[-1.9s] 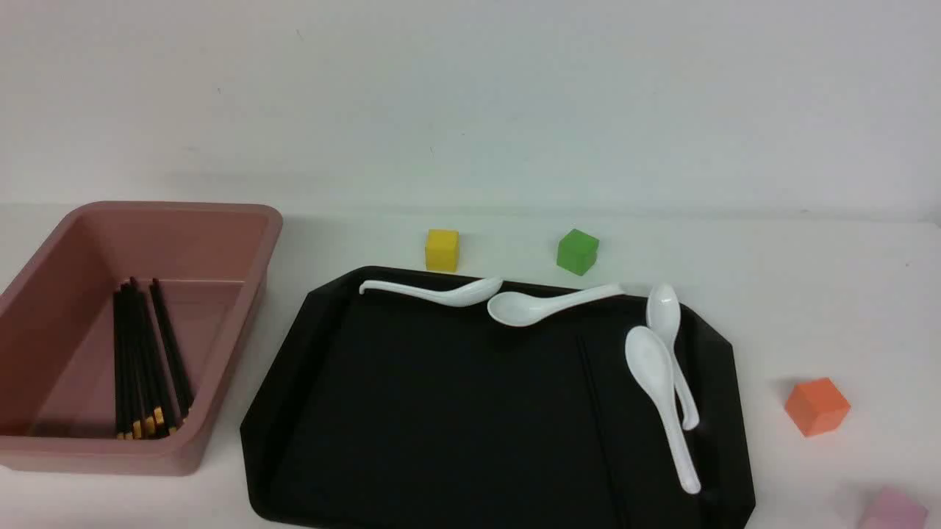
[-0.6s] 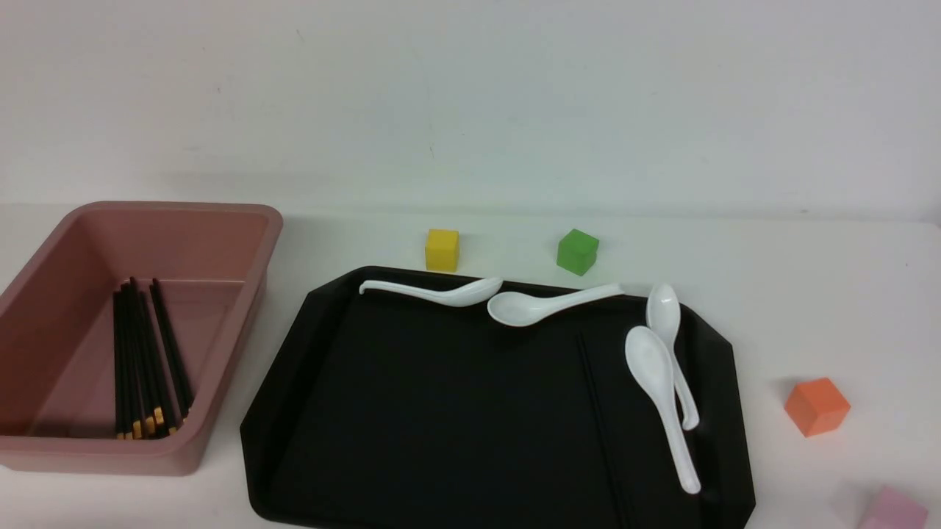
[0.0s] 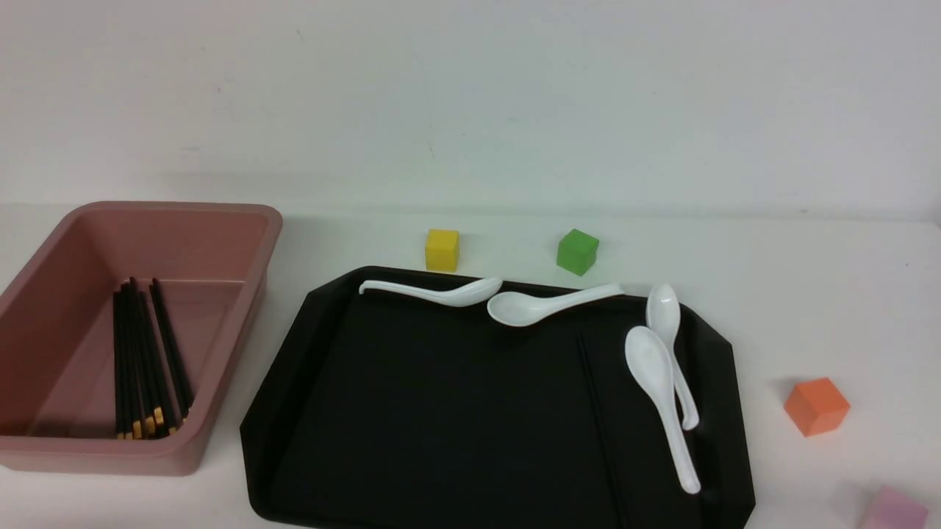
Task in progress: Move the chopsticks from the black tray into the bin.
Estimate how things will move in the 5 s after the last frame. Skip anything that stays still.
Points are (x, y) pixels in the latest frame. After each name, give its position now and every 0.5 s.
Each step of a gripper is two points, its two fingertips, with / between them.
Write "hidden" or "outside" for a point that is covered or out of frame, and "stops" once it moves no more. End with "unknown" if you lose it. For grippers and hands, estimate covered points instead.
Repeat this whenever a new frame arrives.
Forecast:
black chopstick: (603, 426) (603, 426) (603, 426) (603, 426) (603, 426) (603, 426) (603, 426) (592, 425) (448, 397) (194, 300) (158, 261)
black chopstick: (597, 426) (597, 426) (597, 426) (597, 426) (597, 426) (597, 426) (598, 426) (587, 425) (442, 398) (188, 301) (149, 262)
robot's right gripper: outside outside outside (746, 509)/(747, 509) (640, 474)/(642, 474) (610, 454)/(639, 449) (599, 466)/(632, 460) (629, 463)/(642, 461) (422, 411)/(435, 407) (190, 308)/(204, 305) (151, 263)/(165, 263)

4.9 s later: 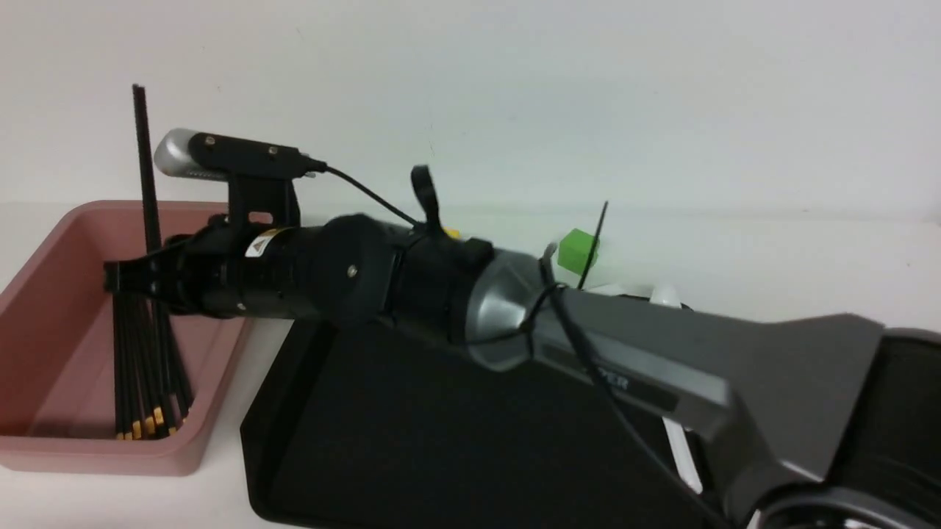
black chopstick: (154, 253) (172, 296) (189, 338) (196, 356) stops
black chopstick: (148, 253) (150, 297) (152, 342) (153, 360) stops
robot's right gripper: (152, 273)/(166, 273) (136, 270)/(160, 265) (108, 310)/(139, 292) (331, 222)/(332, 221) outside outside (795, 394)/(797, 390) (792, 398)/(795, 392) (792, 398)/(795, 392) (860, 453)/(864, 446) outside

